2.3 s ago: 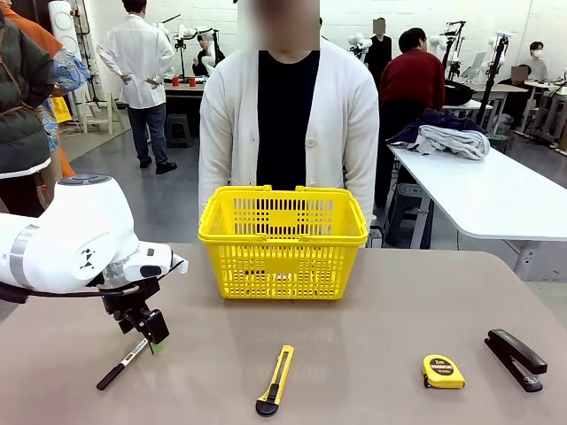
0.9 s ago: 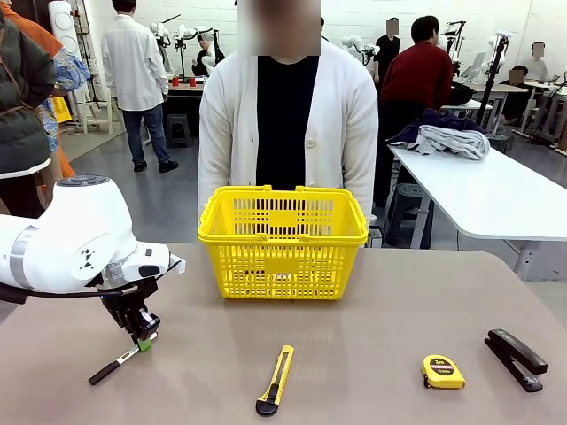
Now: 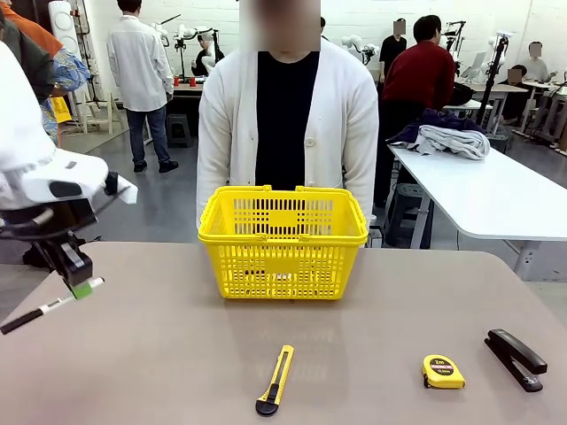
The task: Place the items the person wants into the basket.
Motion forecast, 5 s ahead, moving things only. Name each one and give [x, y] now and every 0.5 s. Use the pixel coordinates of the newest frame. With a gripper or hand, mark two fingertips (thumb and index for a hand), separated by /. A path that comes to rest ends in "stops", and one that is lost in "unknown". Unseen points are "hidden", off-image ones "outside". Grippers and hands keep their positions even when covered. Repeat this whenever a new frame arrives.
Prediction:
white marker with black cap: [52, 305] [45, 288] [50, 280] [92, 238] [168, 192] [223, 194] [256, 195] [257, 195] [260, 206] [272, 234] [270, 246]
robot's left gripper: [83, 292]/[80, 289] [77, 276]/[74, 273] [77, 276]/[74, 273] [115, 231]/[113, 228] [206, 188]/[205, 185] [263, 190]/[263, 187] [274, 203]/[274, 200] [274, 199]/[274, 196] [276, 212]/[276, 210] [288, 237]/[288, 235] [288, 246]/[288, 244]

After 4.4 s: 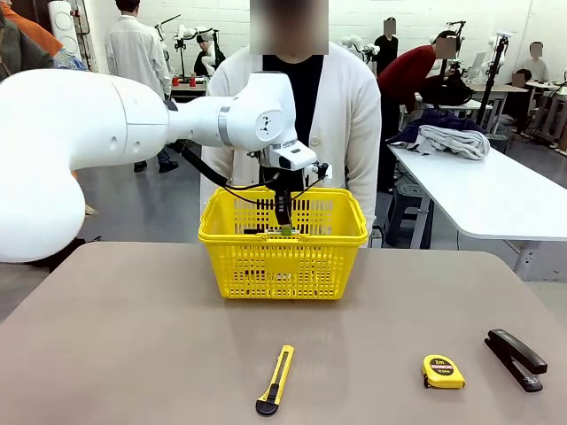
white marker with black cap: [272, 232] [271, 244] [271, 270] [271, 282] stops
robot's left gripper: [287, 234]/[288, 232] [287, 245]/[287, 243] [286, 251]/[288, 236] [287, 247]/[289, 235] [287, 244]/[289, 228] [290, 219]/[291, 203] [267, 191]/[265, 171] [220, 237]/[216, 210] [211, 257]/[207, 230] stops

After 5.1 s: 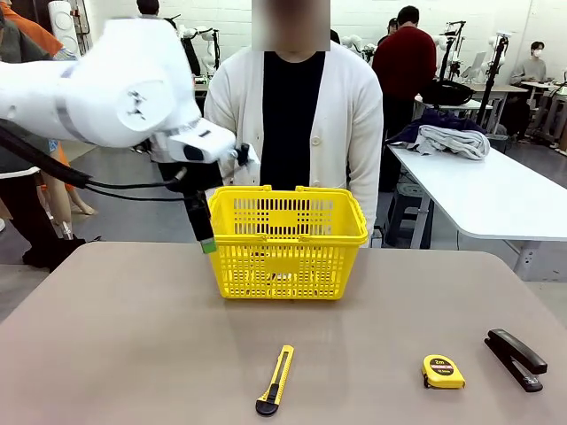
person's pointing hand: outside outside outside outside outside outside [258, 166]/[275, 169] [271, 268]/[275, 297] [275, 293]/[276, 328] stops
robot's left gripper: [210, 251]/[205, 224] [118, 209]/[129, 181] [32, 210]/[49, 185] [12, 219]/[30, 195] [6, 228]/[30, 204] [6, 229]/[30, 205] [6, 230]/[29, 205] [6, 230]/[30, 206] [6, 230]/[30, 206] [6, 230]/[30, 206] [63, 237]/[76, 215]

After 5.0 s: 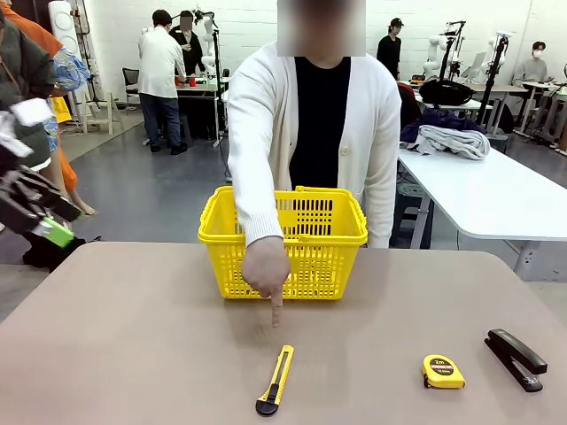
person's pointing hand: [276, 292]/[276, 326] [277, 290]/[276, 324] [279, 287]/[277, 321] [296, 186]/[308, 195] outside outside outside outside outside outside outside
robot's left gripper: [63, 237]/[76, 215] [147, 303]/[139, 278] [189, 336]/[173, 311] [191, 337]/[176, 312] [221, 349]/[193, 324] [294, 382]/[253, 354] [304, 377]/[263, 351] [291, 372]/[252, 348] [295, 376]/[256, 353] [294, 384]/[268, 367] [293, 377]/[278, 367]

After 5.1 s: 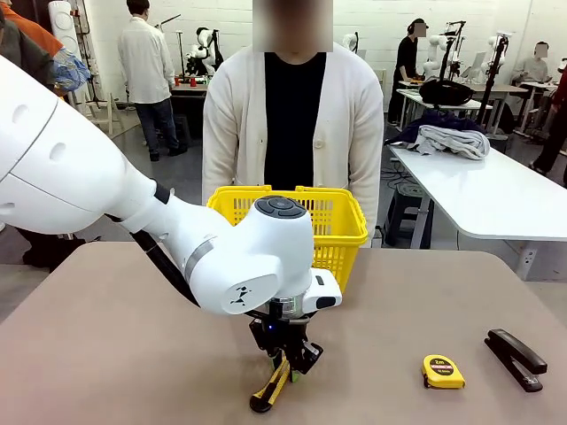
yellow and black utility knife: [276, 380] [258, 344] [241, 309] [226, 284] [218, 278] [218, 265] [228, 205] [272, 189] [270, 203] [264, 222] [266, 234]
robot's left gripper: [288, 374]/[284, 371] [290, 374]/[283, 369] [283, 349]/[274, 340] [247, 278]/[240, 269] [244, 280]/[238, 271] [244, 277]/[237, 268] [244, 202]/[241, 193] [288, 194]/[286, 187] [283, 208]/[282, 202] [273, 227]/[272, 221] [276, 239]/[275, 229]

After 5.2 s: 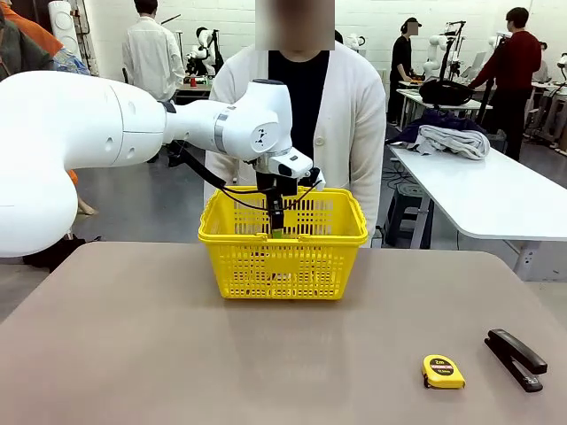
yellow and black utility knife: [267, 237] [266, 275] stops
robot's left gripper: [277, 239]/[275, 227] [279, 240]/[276, 225] [280, 238]/[277, 219] [279, 225]/[276, 205] [222, 211]/[221, 183] [146, 267]/[147, 233] [139, 273]/[139, 242] [139, 271]/[138, 240] [129, 263]/[132, 232] outside/[23, 172] outside

